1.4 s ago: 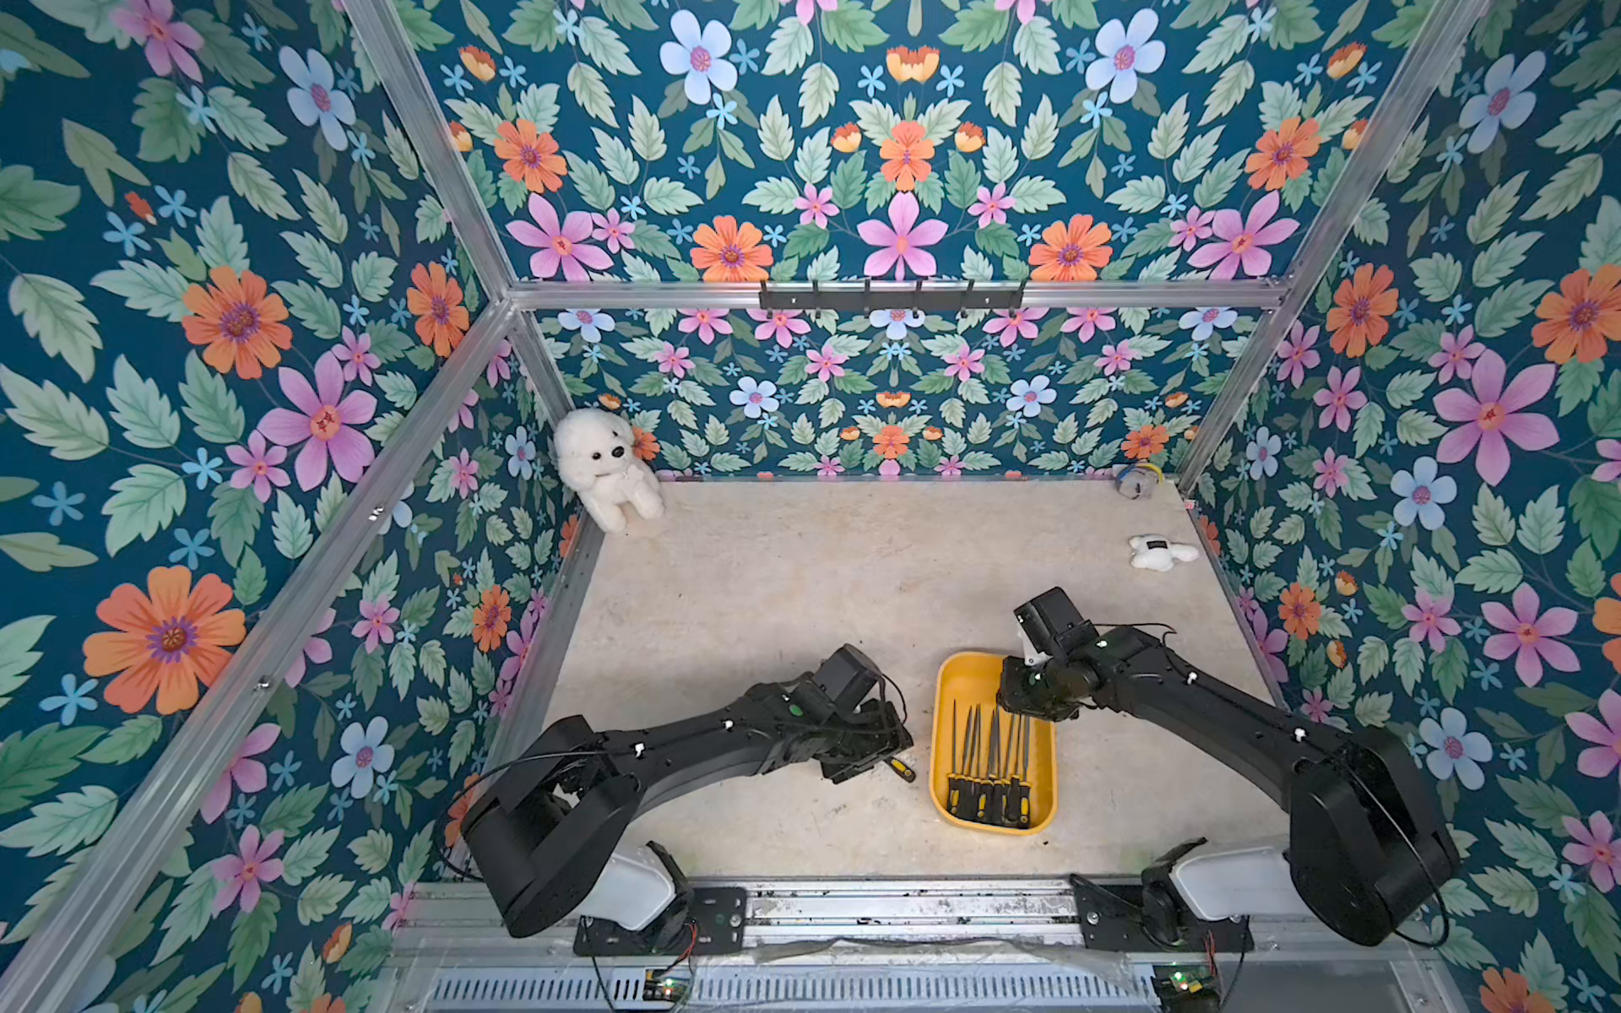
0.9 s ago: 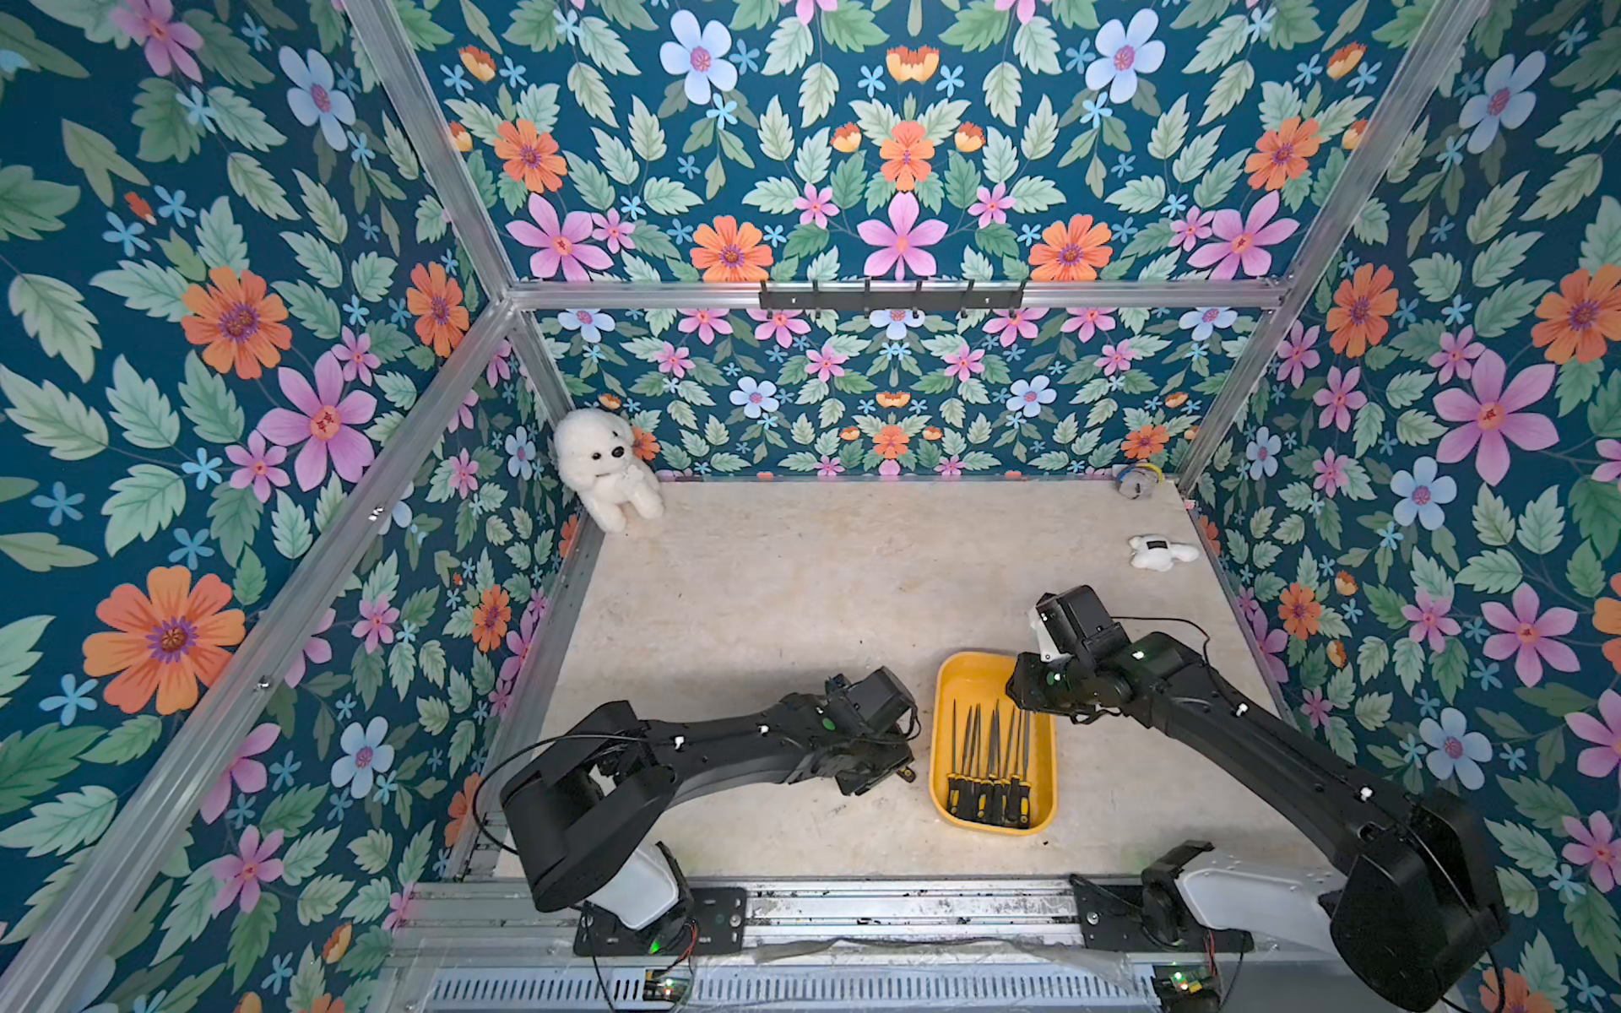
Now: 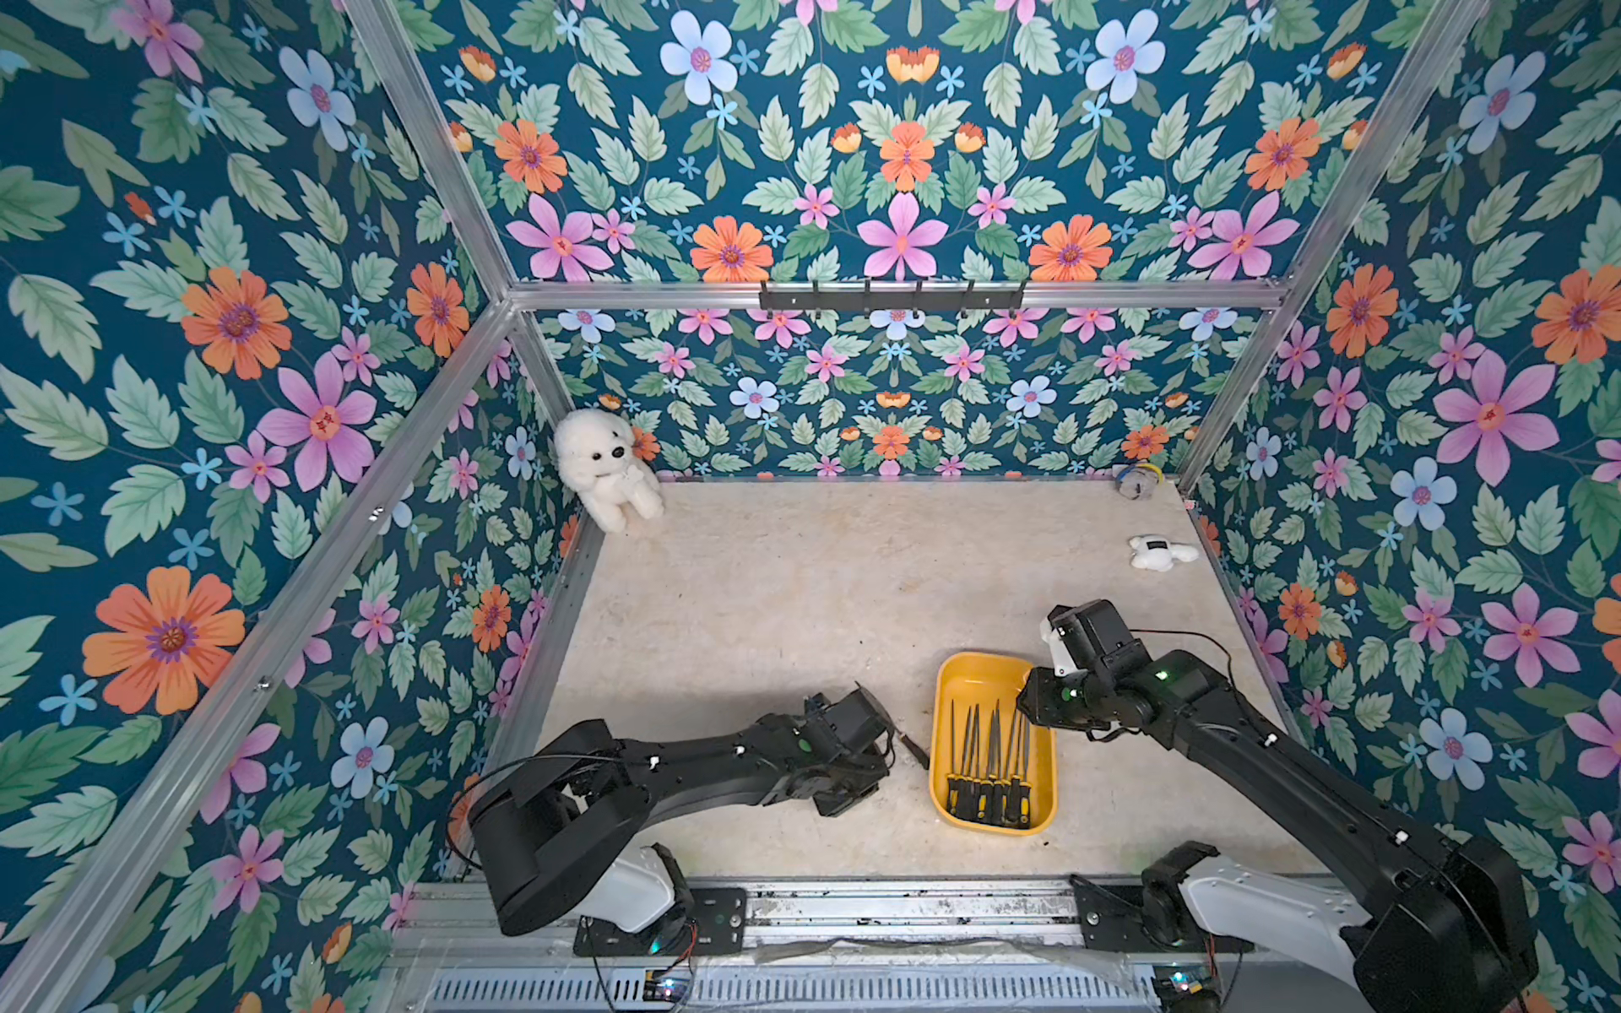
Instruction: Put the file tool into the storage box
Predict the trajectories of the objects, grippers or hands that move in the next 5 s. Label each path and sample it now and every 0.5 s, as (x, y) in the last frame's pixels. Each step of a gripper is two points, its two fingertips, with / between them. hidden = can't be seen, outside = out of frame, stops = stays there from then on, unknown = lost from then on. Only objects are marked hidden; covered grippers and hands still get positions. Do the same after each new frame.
black-handled metal file: (894, 727) (894, 727) (896, 727) (898, 728) (899, 732) (905, 734) (919, 734) (942, 737) (1003, 760) stops
left gripper: (856, 798)/(881, 775) (878, 776)/(902, 755) (904, 756)/(926, 737) (908, 765)/(931, 748) (901, 774)/(921, 759) (901, 778)/(918, 765) (914, 777)/(929, 761) (907, 755)/(922, 735) (869, 704)/(886, 688) (846, 675)/(861, 656) (827, 652)/(839, 627)
right gripper: (1018, 709)/(1028, 689) (1014, 704)/(1024, 685) (1015, 705)/(1025, 685) (1019, 710)/(1029, 690) (989, 689)/(1000, 673) (943, 671)/(956, 659) (912, 674)/(924, 666) (937, 673)/(949, 669) (1011, 709)/(1022, 696) (1027, 697)/(1034, 679) (1030, 673)/(1032, 650)

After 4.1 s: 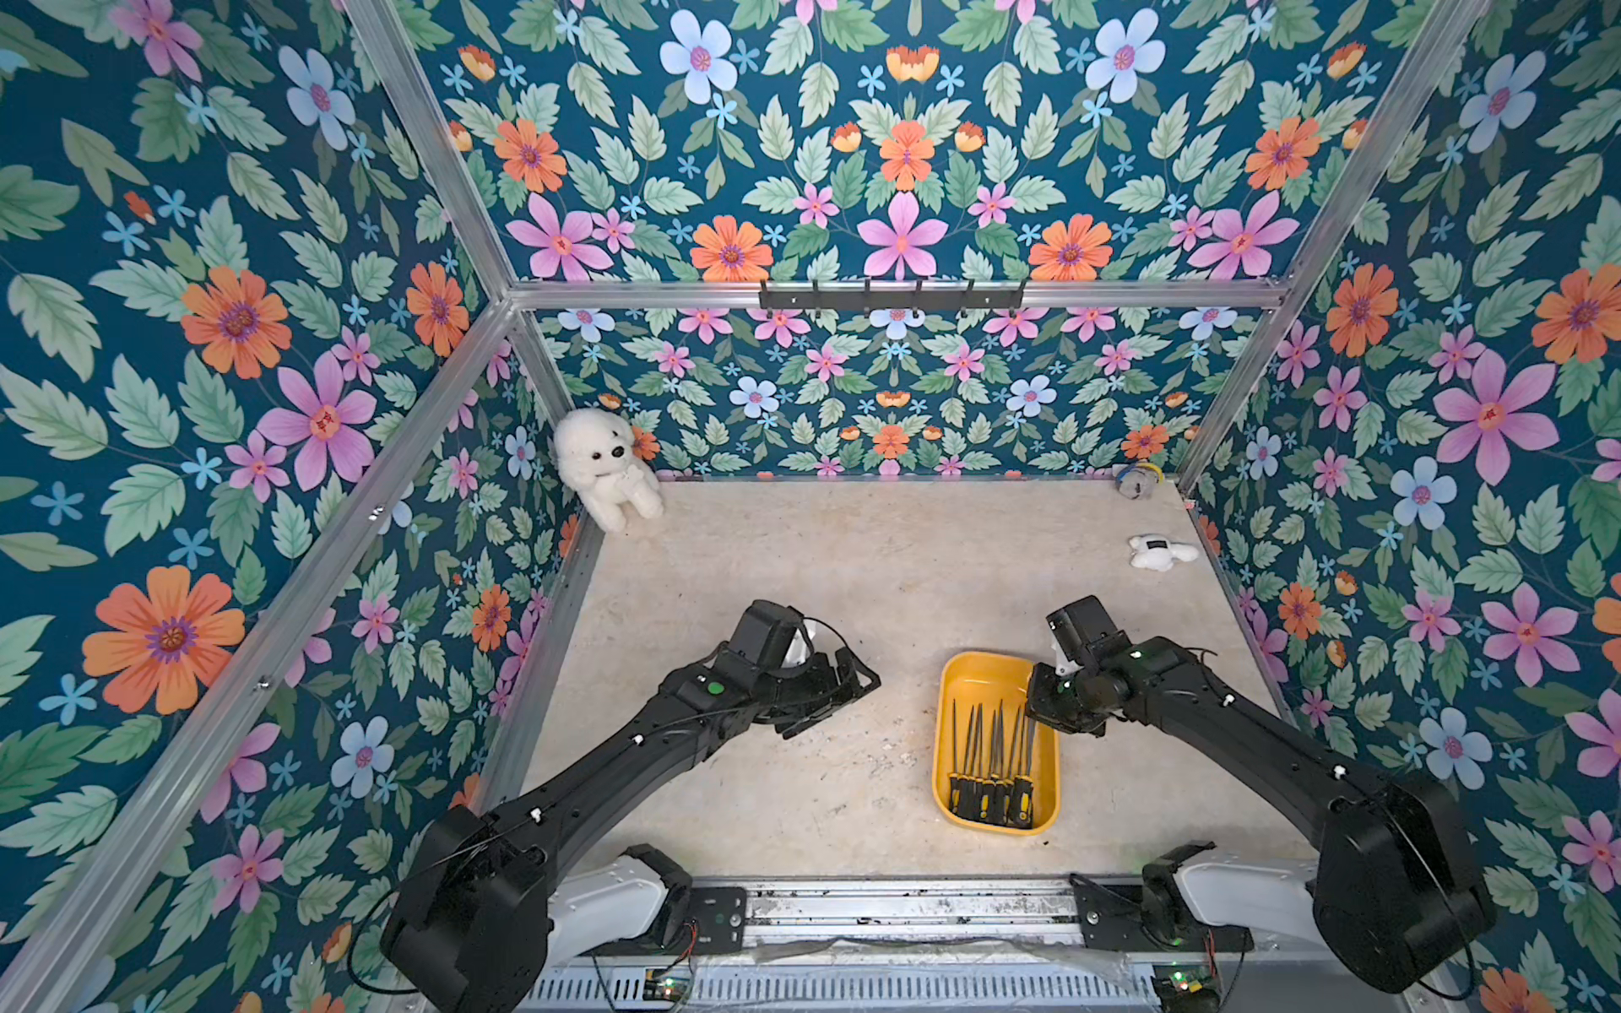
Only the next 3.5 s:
left gripper: (861, 694)/(879, 679) (842, 671)/(857, 650) (823, 647)/(835, 622) (685, 644)/(738, 613) (605, 647)/(689, 620) stops
right gripper: (1026, 717)/(1036, 702) (1028, 692)/(1034, 673) (1030, 668)/(1032, 645) (1078, 646)/(1095, 612) (1108, 653)/(1137, 614) stops

